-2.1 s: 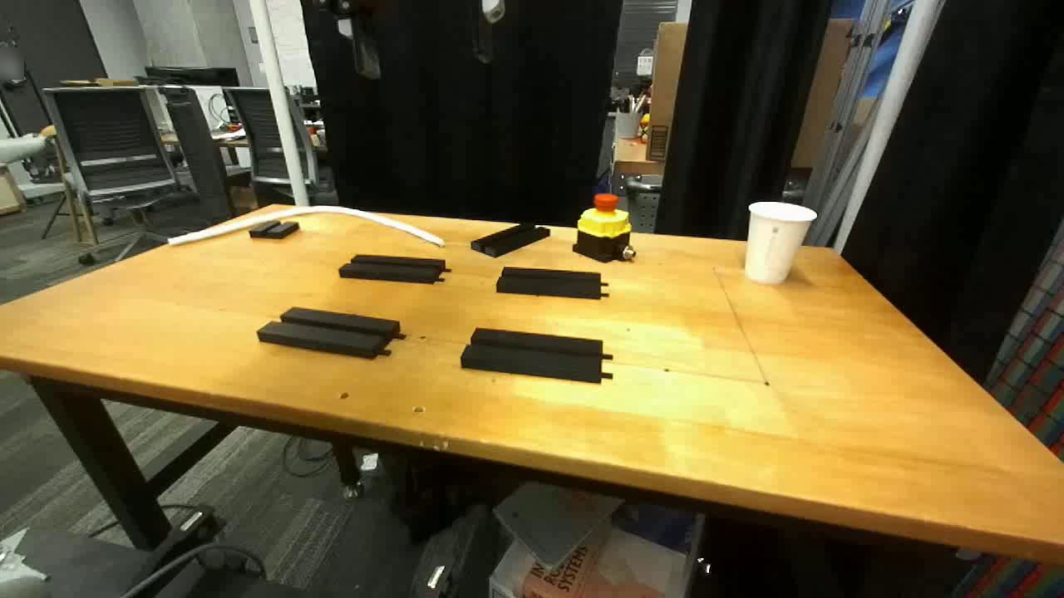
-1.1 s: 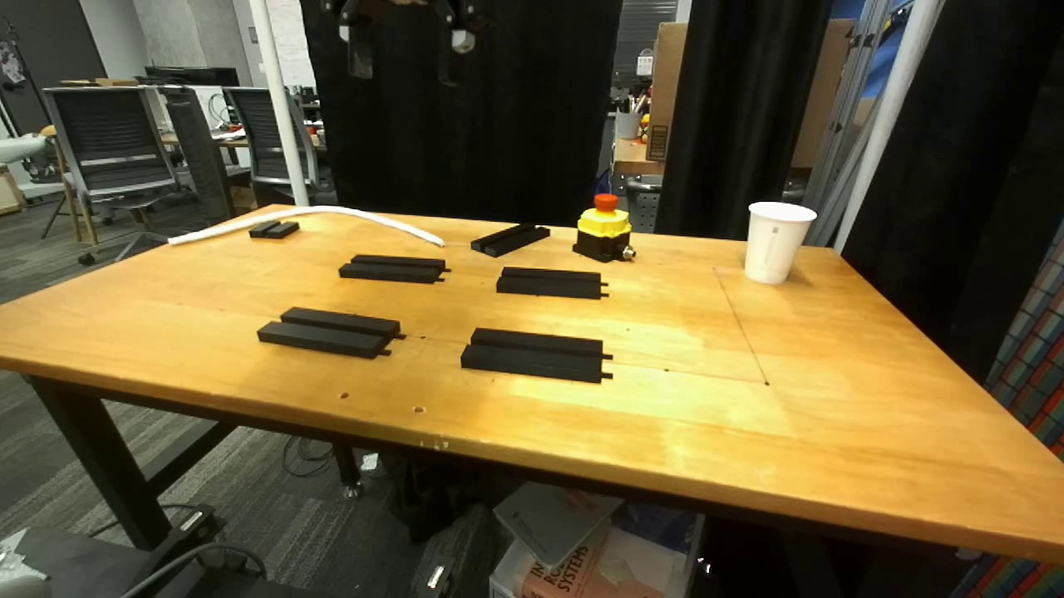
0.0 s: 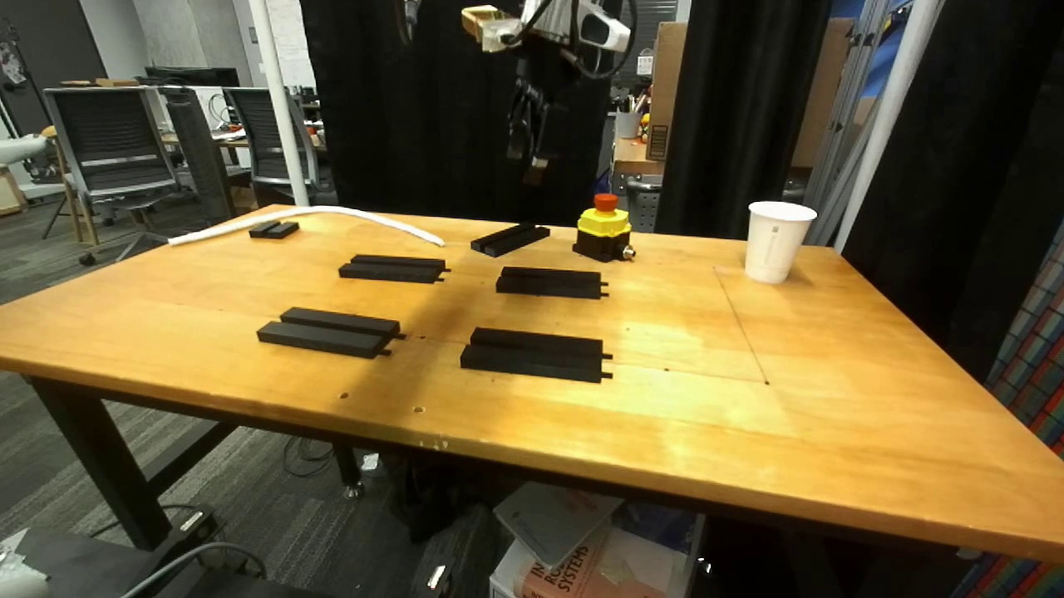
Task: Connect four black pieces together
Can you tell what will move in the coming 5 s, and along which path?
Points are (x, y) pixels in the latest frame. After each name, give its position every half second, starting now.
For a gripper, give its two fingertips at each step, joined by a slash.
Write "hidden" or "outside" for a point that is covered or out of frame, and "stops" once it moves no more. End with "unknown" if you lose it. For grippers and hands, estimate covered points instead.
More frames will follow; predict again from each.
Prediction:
black track piece: (550, 282) (550, 282) (550, 282) (550, 282) (550, 282) (550, 282) (550, 282) (550, 282) (550, 282) (537, 264) (489, 206)
gripper: (534, 182)/(516, 159) (552, 232)/(554, 207) (569, 272)/(588, 247) (541, 267)/(568, 245) (527, 273)/(548, 251) (525, 280)/(538, 258) (535, 287)/(543, 264) (537, 295)/(543, 271) (538, 297)/(542, 279) (526, 280)/(532, 262) (471, 218)/(483, 201)

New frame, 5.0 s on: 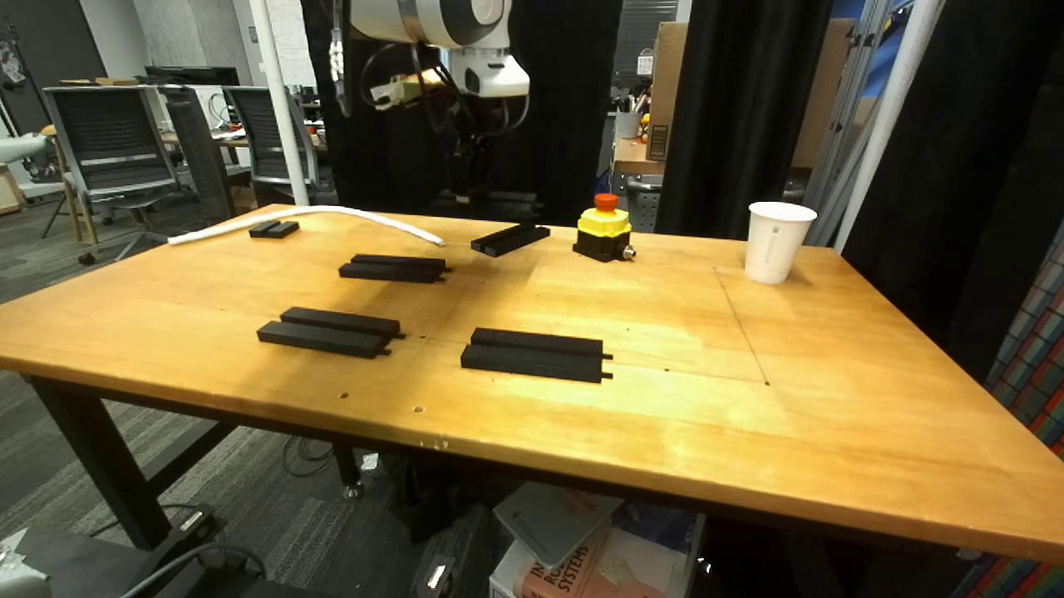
black track piece: (489, 206) (401, 196) (344, 197) (301, 205) (289, 213) (295, 226) (304, 239) (322, 251) (345, 262) (366, 272) (362, 269)
black track piece: (392, 269) (392, 269) (392, 269) (392, 269) (392, 269) (392, 269) (392, 269) (412, 272) (440, 277) (466, 281) (466, 281)
gripper: (471, 218)/(483, 201) (389, 201)/(402, 185) (329, 205)/(342, 189) (287, 212)/(302, 197) (272, 218)/(291, 203) (270, 227)/(293, 214) (278, 245)/(303, 231) (307, 262)/(332, 247) (330, 279)/(355, 263) (348, 281)/(365, 263) (341, 278)/(358, 259)

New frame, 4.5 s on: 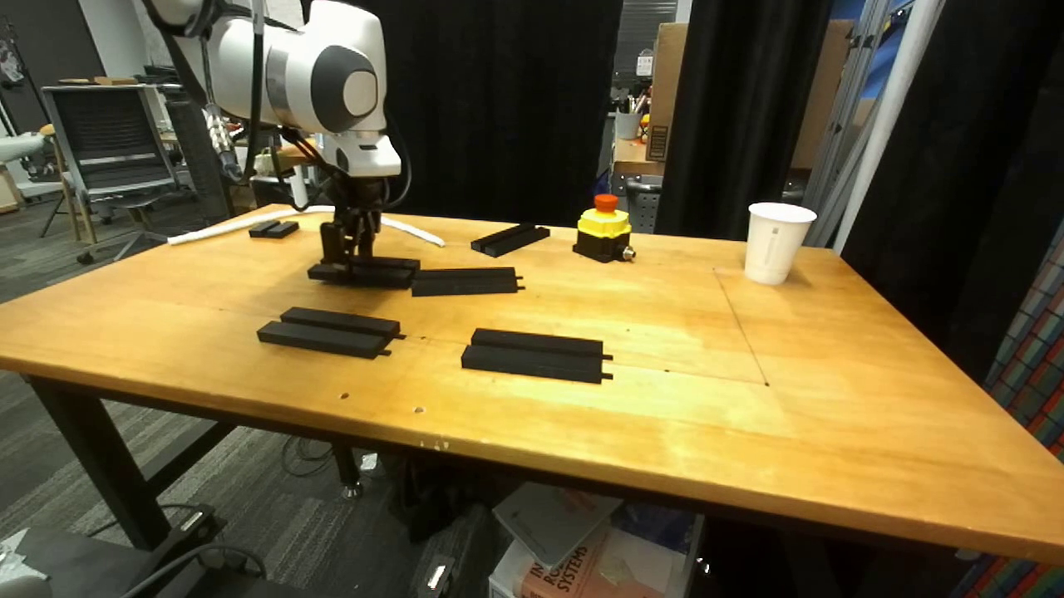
gripper: (347, 281)/(365, 263) (342, 278)/(359, 260) (341, 274)/(359, 256) (350, 275)/(373, 250) (388, 252)/(404, 227) (435, 274)/(438, 248) (457, 299)/(456, 273) (476, 278)/(472, 252) (463, 289)/(461, 264) (463, 291)/(463, 266) (467, 290)/(467, 271)

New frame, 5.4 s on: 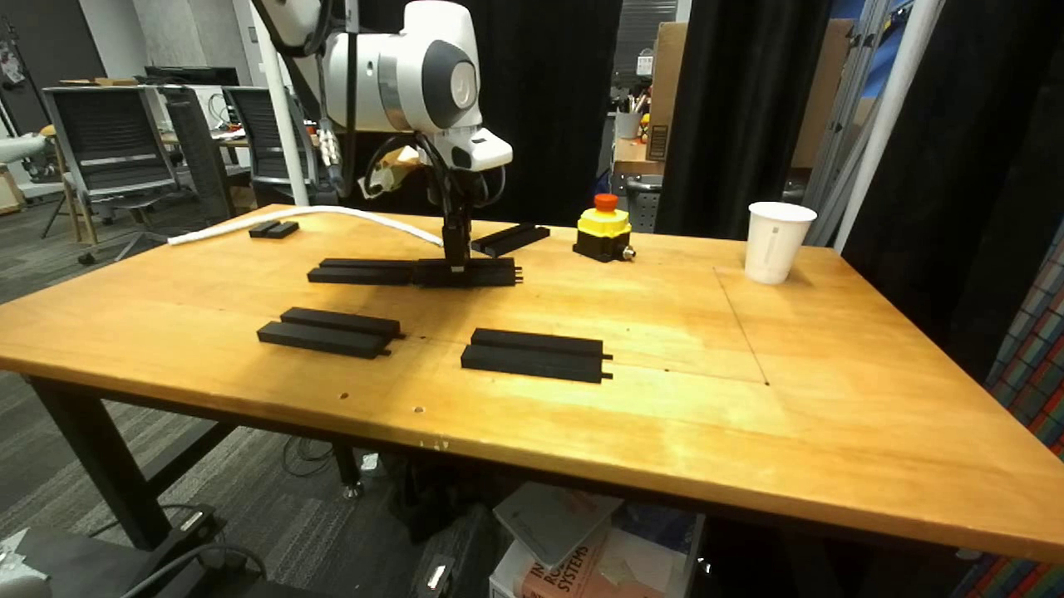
black track piece: (465, 272) (448, 258) (448, 256) (453, 259) (454, 268) (469, 271) (477, 277) (474, 273) (457, 267) stops
gripper: (462, 284)/(464, 265) (440, 268)/(444, 250) (445, 266)/(451, 249) (446, 271)/(454, 254) (446, 277)/(454, 261) (462, 282)/(470, 265) (469, 288)/(477, 271) (469, 284)/(476, 266) (451, 278)/(458, 261) stops

